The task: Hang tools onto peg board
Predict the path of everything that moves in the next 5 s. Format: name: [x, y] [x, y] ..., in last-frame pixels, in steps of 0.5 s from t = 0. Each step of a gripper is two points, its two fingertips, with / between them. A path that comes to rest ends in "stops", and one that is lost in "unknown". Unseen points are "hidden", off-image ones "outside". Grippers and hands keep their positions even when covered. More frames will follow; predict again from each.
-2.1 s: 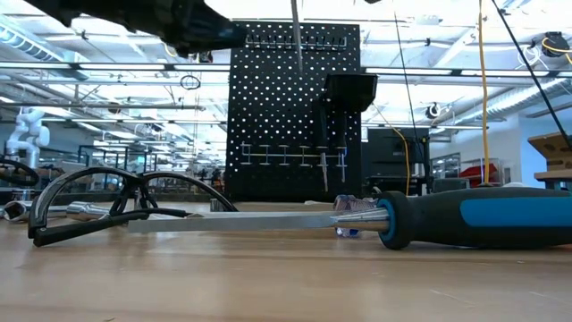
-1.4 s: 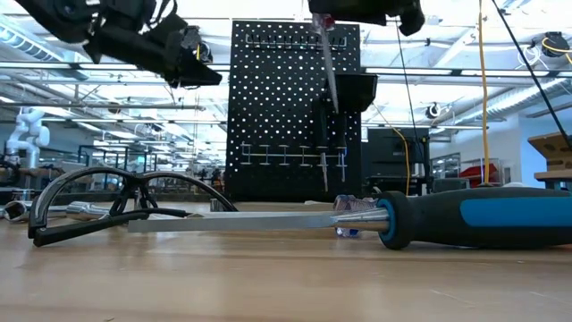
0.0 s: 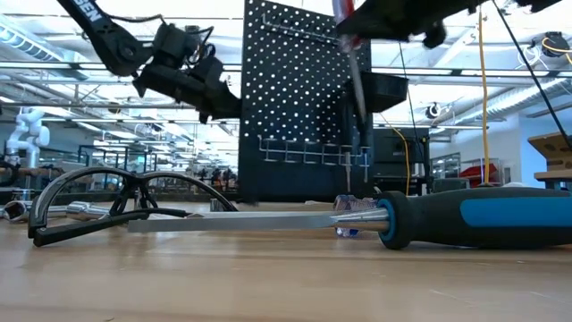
red-handled screwdriver: [350, 41] [360, 56] [370, 70] [348, 54] [336, 71] [337, 81] [336, 84] [335, 91] [333, 99] [335, 120] [338, 133]
robot's left gripper: [248, 113]/[250, 109] [238, 108]/[241, 105] [206, 107]/[208, 102] [209, 77]/[210, 70] [210, 71]/[210, 64] [210, 71]/[210, 65] stops
robot's right gripper: [345, 29]/[350, 31] [418, 39]/[423, 41] [414, 90]/[419, 92] [335, 37]/[339, 41] [328, 65]/[333, 66] [332, 72]/[338, 73] [332, 75]/[337, 76] [330, 72]/[336, 72] [327, 87]/[333, 88] [330, 111]/[336, 111] [324, 117]/[341, 115]

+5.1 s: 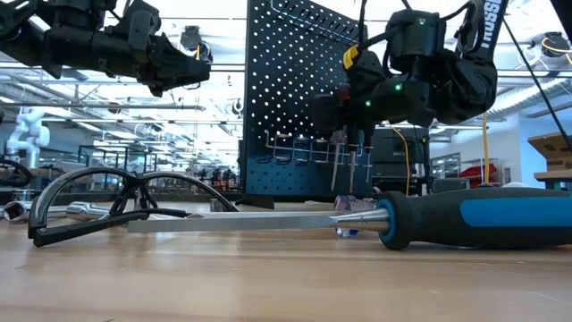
robot's left gripper: [209, 75]/[210, 69] [209, 75]/[210, 69] [209, 79]/[209, 73] [203, 42]/[194, 35] [238, 13]/[228, 9] [333, 108]/[327, 114] [344, 178]/[337, 184] [338, 188]/[331, 194] [339, 204]/[332, 211] [334, 210]/[329, 215] [323, 191]/[322, 192]
robot's right gripper: [322, 118]/[341, 116] [325, 121]/[345, 116] [324, 105]/[346, 100] [346, 38]/[364, 46] [384, 72]/[387, 95] [405, 82]/[400, 108] [410, 87]/[403, 112] [411, 88]/[404, 112] [410, 86]/[403, 111] [410, 86]/[403, 111] [407, 66]/[400, 94]

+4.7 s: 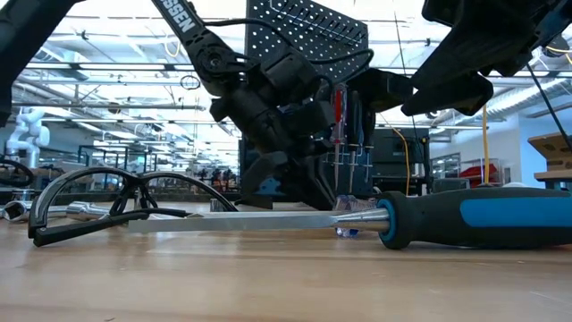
red-handled screwdriver: hidden [372, 156] [312, 20] hidden hidden hidden hidden [301, 3] [311, 40] [312, 69] [313, 89]
robot's left gripper: [331, 213]/[330, 214] [315, 155]/[314, 155] [276, 49]/[276, 48] outside outside outside outside [261, 41]/[257, 31] [235, 50]/[232, 42] stops
robot's right gripper: [410, 86]/[403, 111] [414, 23]/[403, 59] outside/[421, 22] outside outside outside outside outside [306, 30]/[311, 34] [306, 59]/[311, 61] [306, 83]/[312, 85]

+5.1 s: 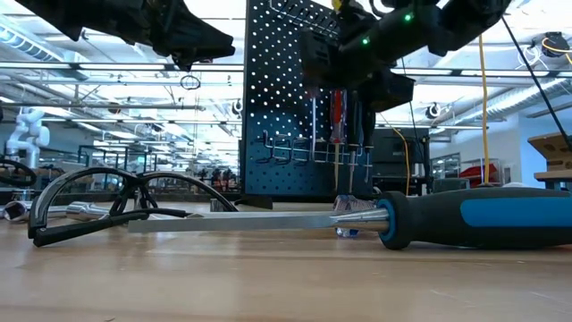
red-handled screwdriver: [314, 92] [317, 90] [321, 87] [321, 86] [319, 87] [317, 88] [316, 84] [312, 64] [313, 85] [317, 98] [325, 93]
robot's right gripper: [306, 82]/[312, 83] [313, 80]/[319, 80] [313, 71]/[319, 72] [312, 71]/[318, 73] [311, 73]/[317, 74] [310, 80]/[316, 81] [309, 75]/[315, 76] [302, 50]/[308, 51] [307, 76]/[313, 78] [315, 93]/[320, 97] [319, 83]/[324, 87]

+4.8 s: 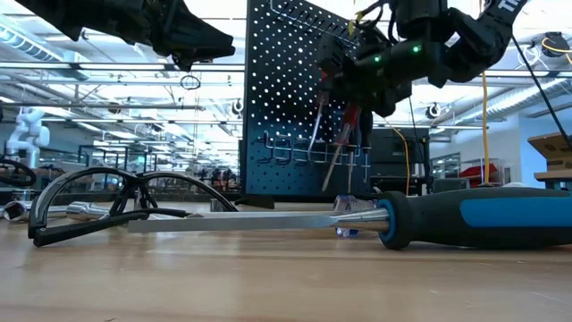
red-handled screwdriver: [324, 96] [327, 89] [328, 88] [332, 75] [328, 75] [324, 79] [334, 75] [333, 83] [330, 96] [327, 111] [325, 128]
robot's right gripper: [318, 87]/[323, 90] [323, 78]/[328, 81] [325, 77]/[330, 79] [327, 62]/[332, 65] [324, 39]/[330, 42] [320, 72]/[326, 75] [331, 61]/[338, 63] [330, 70]/[336, 72] [326, 86]/[332, 88] [322, 100]/[328, 102] [319, 106]/[329, 108]

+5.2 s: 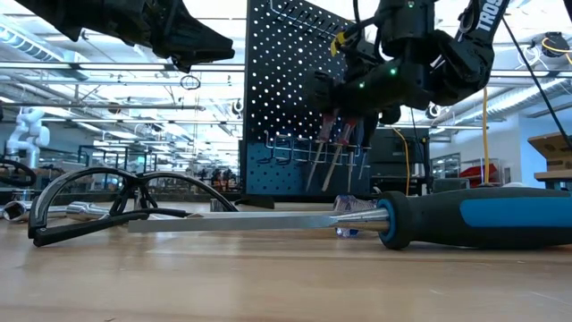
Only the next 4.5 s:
robot's right gripper: [314, 107]/[333, 110] [307, 104]/[328, 106] [305, 105]/[327, 107] [354, 90]/[363, 92] [372, 105]/[372, 105] [365, 97]/[365, 97] [353, 96]/[353, 96] [372, 112]/[372, 112] [357, 95]/[357, 95] [360, 96]/[360, 96]

